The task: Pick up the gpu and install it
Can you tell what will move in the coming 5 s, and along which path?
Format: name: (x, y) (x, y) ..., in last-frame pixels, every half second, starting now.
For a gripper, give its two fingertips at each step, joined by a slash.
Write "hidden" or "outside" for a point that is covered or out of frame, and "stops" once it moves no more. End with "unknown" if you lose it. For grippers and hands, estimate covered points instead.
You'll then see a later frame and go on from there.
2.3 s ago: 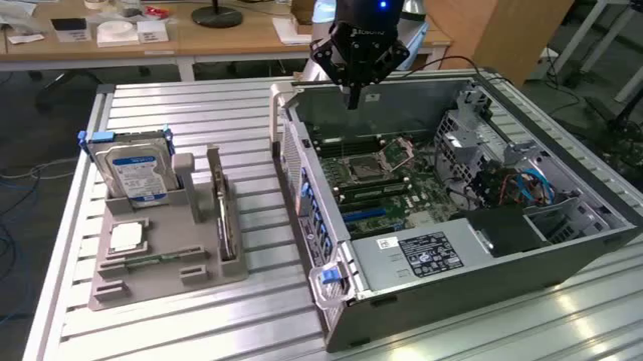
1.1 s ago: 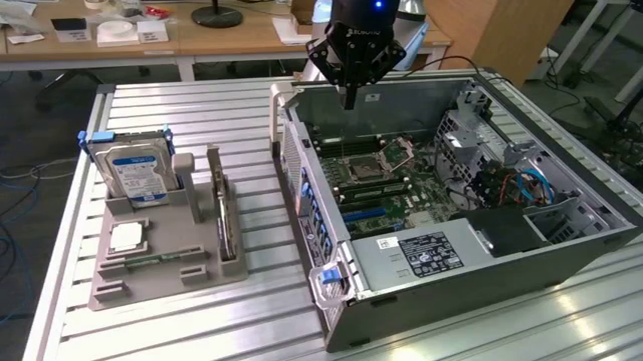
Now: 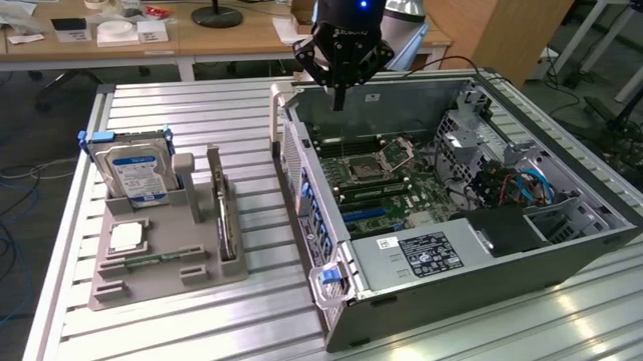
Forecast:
gripper: (334, 106)/(334, 106) (328, 107)/(328, 107) (323, 108)/(322, 108) (318, 109)/(317, 109) (312, 111)/(312, 111) (306, 112)/(306, 112) (301, 113)/(300, 113) (294, 114)/(293, 114) (286, 115)/(286, 115) (279, 116)/(279, 116) (273, 117)/(272, 117)

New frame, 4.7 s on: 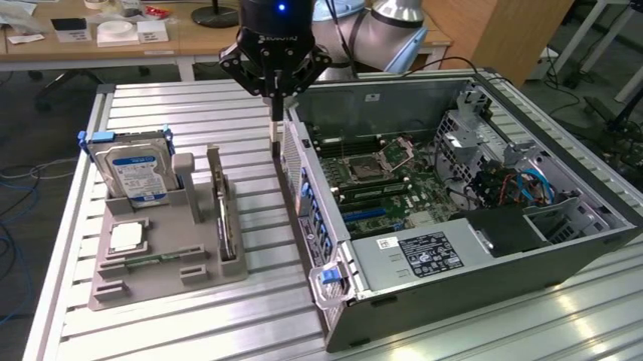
gripper: (277, 116)/(276, 116) (270, 117)/(270, 117) (264, 118)/(264, 118) (258, 119)/(258, 119) (251, 120)/(251, 120) (243, 121)/(243, 121) (233, 122)/(233, 122) (218, 123)/(218, 123) (206, 125)/(205, 125) (194, 126)/(193, 126) (189, 127)/(188, 127)

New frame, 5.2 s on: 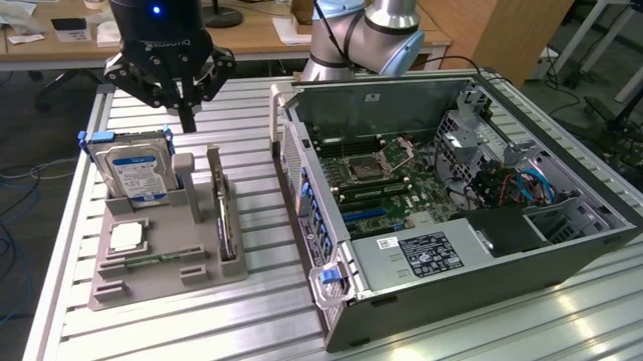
gripper: (189, 127)/(188, 127) (189, 127)/(188, 127) (189, 127)/(188, 127) (195, 126)/(183, 128) (203, 124)/(174, 128) (209, 124)/(167, 130) (210, 129)/(168, 135) (212, 135)/(171, 140) (214, 140)/(173, 146) (214, 144)/(174, 150) (215, 148)/(175, 154)

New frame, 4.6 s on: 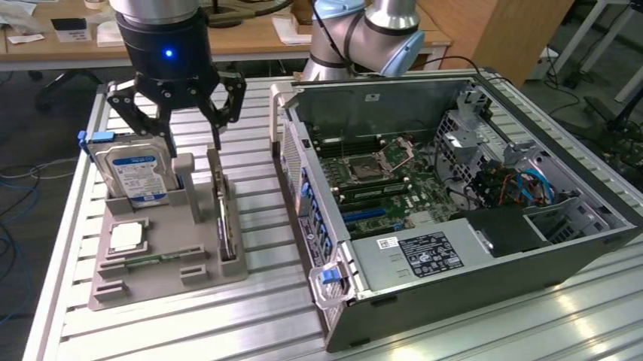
gripper: (214, 145)/(174, 151) (215, 148)/(175, 154) (215, 151)/(176, 157) (216, 154)/(177, 161) (216, 158)/(177, 164) (217, 161)/(178, 167) (217, 164)/(178, 171) (218, 170)/(180, 177) (219, 179)/(181, 186) (223, 183)/(185, 190) (227, 185)/(190, 192)

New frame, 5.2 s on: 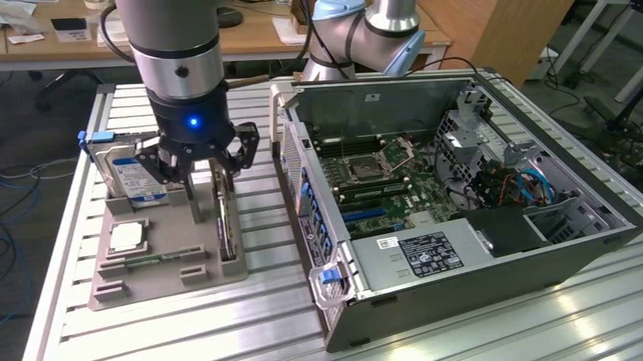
gripper: (228, 187)/(191, 194) (228, 191)/(191, 198) (230, 195)/(194, 202) (231, 199)/(195, 206) (232, 203)/(197, 210) (233, 208)/(198, 214) (234, 211)/(200, 217) (236, 214)/(202, 219) (236, 215)/(203, 221) (236, 218)/(203, 223) (237, 221)/(204, 226)

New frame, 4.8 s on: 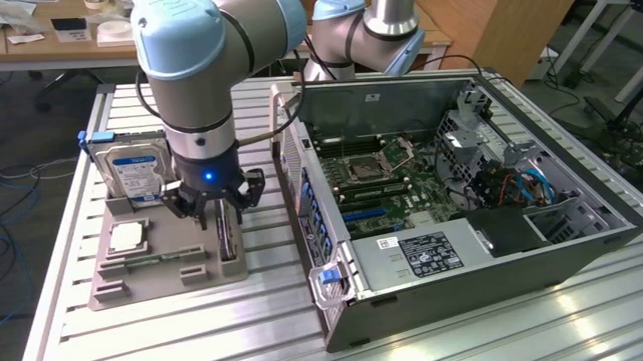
gripper: (236, 220)/(204, 225) (236, 221)/(204, 226) (236, 221)/(204, 226) (232, 223)/(209, 226) (231, 223)/(211, 226) (230, 223)/(213, 226) stops

